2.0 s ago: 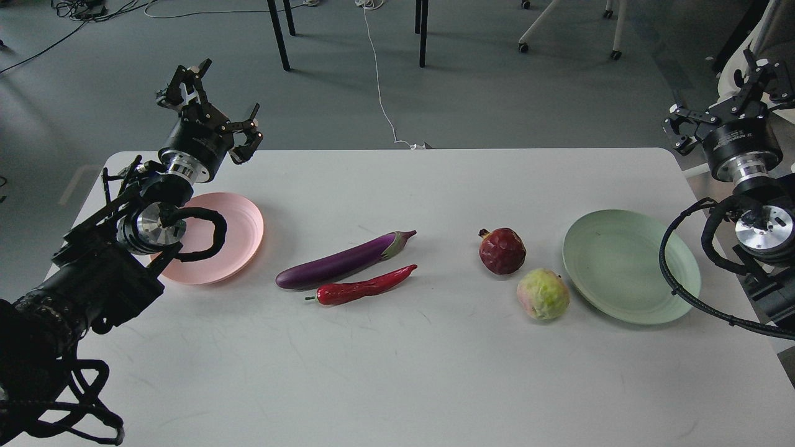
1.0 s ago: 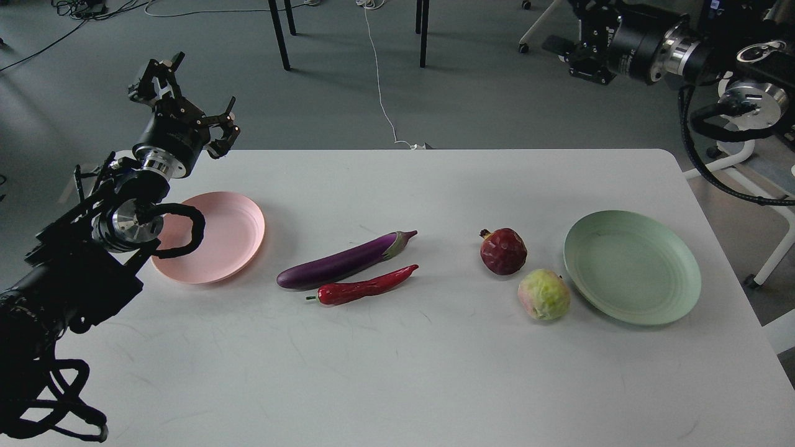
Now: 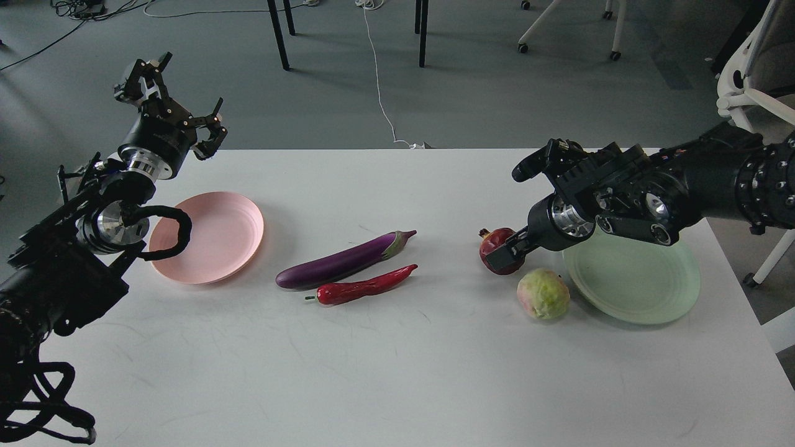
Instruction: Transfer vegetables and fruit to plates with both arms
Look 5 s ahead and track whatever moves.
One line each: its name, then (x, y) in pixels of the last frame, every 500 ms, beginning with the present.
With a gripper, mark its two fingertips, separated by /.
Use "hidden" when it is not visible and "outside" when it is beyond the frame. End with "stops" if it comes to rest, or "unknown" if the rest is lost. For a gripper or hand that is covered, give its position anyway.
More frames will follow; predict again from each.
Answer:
dark red pomegranate: (502, 251) (504, 243) (536, 214) (639, 235) (644, 243) stops
pale green round fruit: (543, 294) (543, 294) (543, 294) (543, 294) (543, 294) (545, 286) (552, 265) (600, 250) (604, 264) stops
robot's left gripper: (165, 58)/(215, 97) (169, 59)/(217, 99) (164, 59)/(213, 99) (165, 60)/(214, 99) (166, 64)/(214, 103) (155, 62)/(204, 101) (152, 66)/(201, 105) (151, 65)/(201, 105) (161, 67)/(208, 108) (207, 3)/(237, 60) (379, 162)/(348, 167)
robot's right gripper: (491, 258)/(526, 236) (492, 258)/(518, 242) (511, 212)/(528, 201) (630, 247)/(665, 230) (617, 238)/(660, 216) (531, 280)/(566, 254) (529, 306)/(545, 295) (593, 261)/(614, 250) (588, 264)/(629, 247) (571, 124)/(612, 129) (657, 13)/(643, 66)

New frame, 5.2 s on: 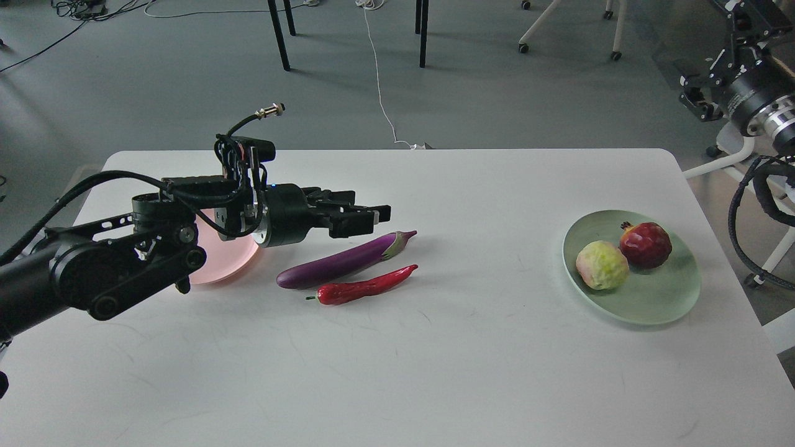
red chili pepper: (363, 287) (363, 287) (360, 280) (283, 246) (220, 227) (222, 239) (222, 242) (222, 242) (222, 242) (226, 239) (237, 237)
purple eggplant: (344, 262) (344, 262) (341, 262) (339, 262) (338, 262) (338, 262) (339, 262) (319, 250) (236, 204) (188, 211) (207, 225)
robot's left gripper: (389, 211)/(357, 200) (383, 303)/(367, 272) (366, 295)/(363, 288) (317, 220)/(311, 214) (220, 241)/(192, 227) (269, 238)/(239, 219) (348, 278)/(329, 249) (335, 276)/(331, 270) (255, 213)/(249, 208) (187, 223)/(173, 216) (210, 219)/(173, 207)
robot's right gripper: outside/(685, 53) (776, 63)/(715, 108) (790, 86)/(727, 127) outside/(734, 123) (794, 71)/(729, 114) (794, 74)/(730, 116) outside/(741, 117) outside/(743, 119) outside/(749, 117) outside/(743, 114) outside/(753, 115)

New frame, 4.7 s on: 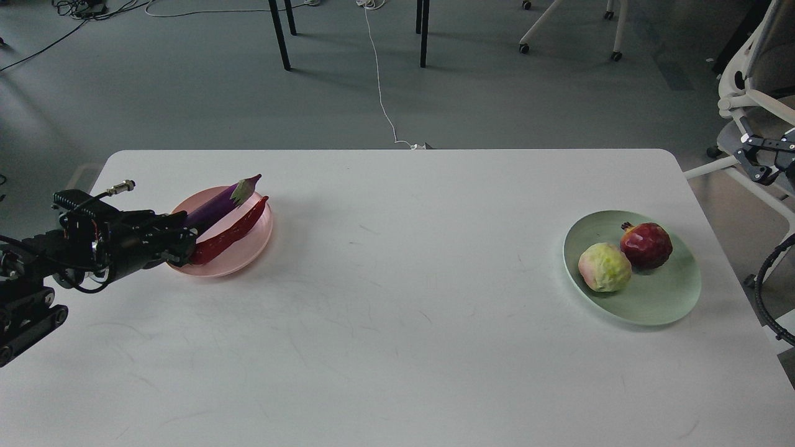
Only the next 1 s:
robot's left gripper: (205, 235)/(171, 218) (206, 199)/(166, 188) (177, 64)/(152, 90)
robot's right gripper: outside/(752, 114) outside/(753, 115) outside/(771, 103)

